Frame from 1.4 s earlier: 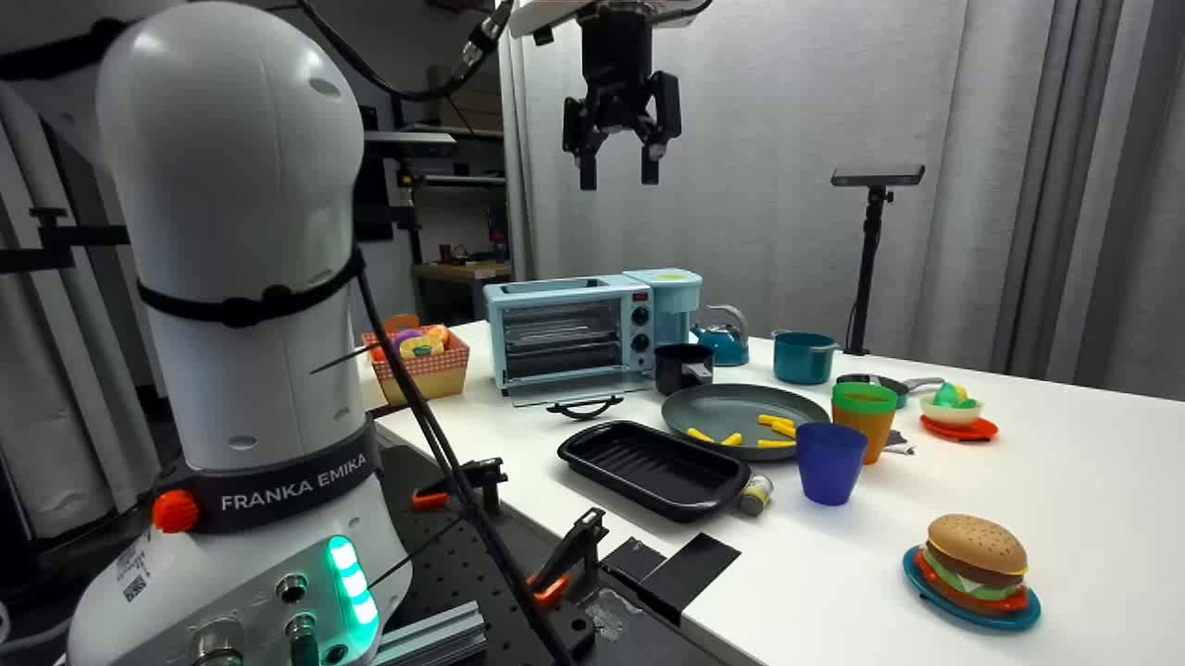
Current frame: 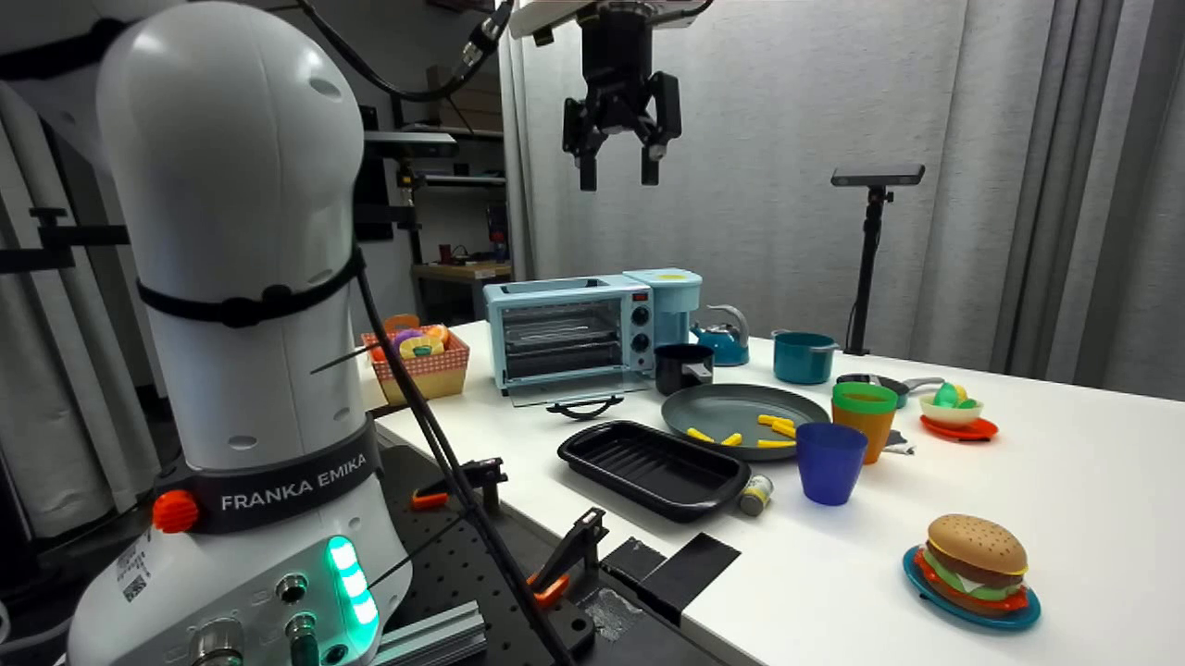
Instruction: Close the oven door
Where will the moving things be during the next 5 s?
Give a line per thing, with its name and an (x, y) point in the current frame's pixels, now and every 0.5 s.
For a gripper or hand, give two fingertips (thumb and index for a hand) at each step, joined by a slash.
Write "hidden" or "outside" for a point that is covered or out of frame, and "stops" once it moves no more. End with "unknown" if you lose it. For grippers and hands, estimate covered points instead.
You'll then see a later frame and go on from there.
human hand holding a controller: outside outside outside outside outside outside outside (2, 294)/(13, 302) (8, 307)/(36, 315) (28, 331)/(70, 340) (45, 360)/(88, 366)
gripper: (651, 183)/(594, 190) (651, 183)/(594, 190) (651, 183)/(594, 190) (651, 183)/(594, 190) (651, 191)/(594, 198) (653, 218)/(596, 222) (643, 259)/(588, 259) (618, 294)/(589, 293) (589, 312)/(588, 312) (596, 332)/(595, 332) (612, 353)/(611, 352)

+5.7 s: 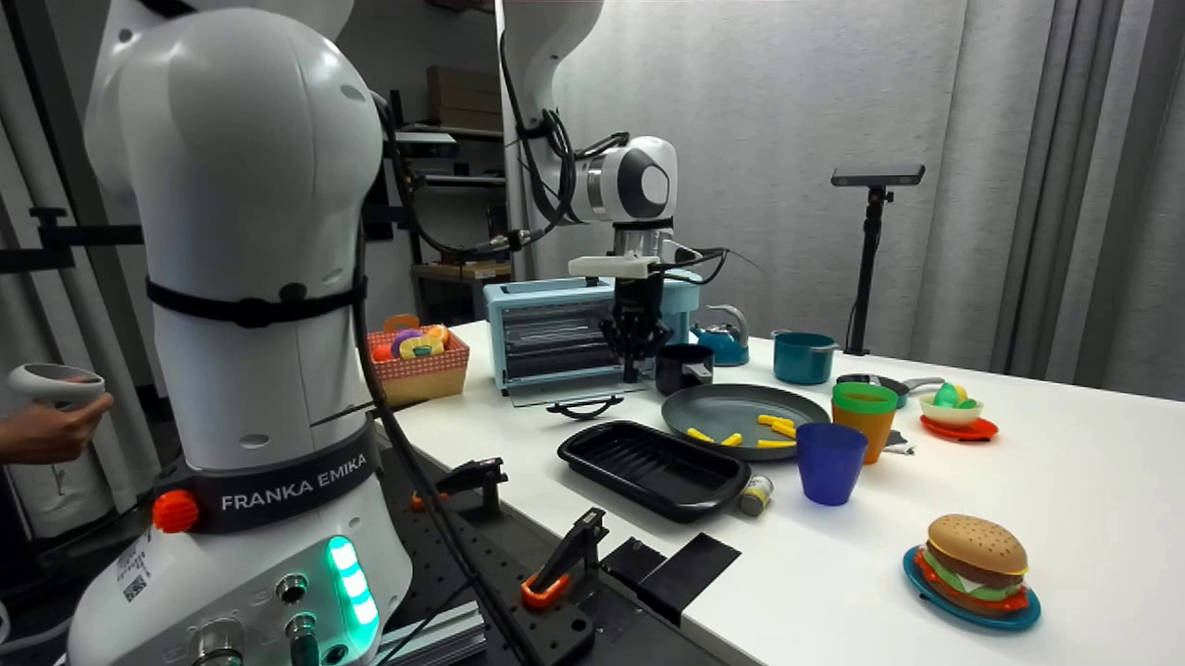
glass oven door with black handle: (576, 392) (576, 392) (576, 392) (576, 392) (576, 392) (576, 390) (576, 385) (575, 371) (574, 357) (568, 342) (563, 335)
human hand holding a controller: (67, 398)/(111, 398) (82, 398)/(116, 410) (93, 411)/(126, 416) (98, 418)/(128, 423) (98, 411)/(128, 416) (90, 388)/(119, 393) (80, 359)/(109, 365) (73, 337)/(103, 347) (67, 318)/(96, 331) (51, 298)/(84, 314) (24, 282)/(58, 295)
gripper: (631, 382)/(631, 382) (635, 397)/(635, 397) (640, 398)/(640, 398) (633, 395)/(633, 395) (630, 403)/(630, 403) (629, 401)/(629, 401) (630, 393)/(630, 393) (631, 374)/(630, 373) (626, 350)/(625, 350) (612, 338)/(612, 338) (606, 329)/(606, 329)

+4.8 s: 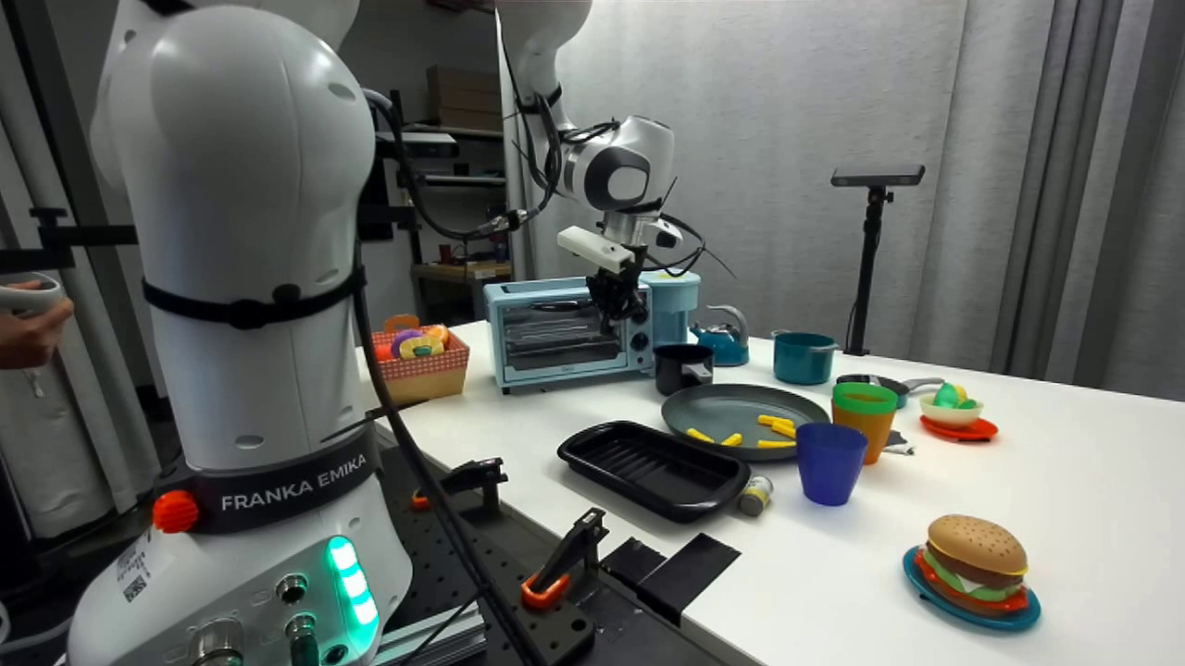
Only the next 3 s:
human hand holding a controller: (37, 285)/(70, 303) (6, 278)/(41, 285) outside outside outside outside outside
gripper: (606, 334)/(606, 334) (608, 324)/(608, 323) (605, 316)/(605, 316) (605, 296)/(604, 296) (611, 283)/(610, 283) stops

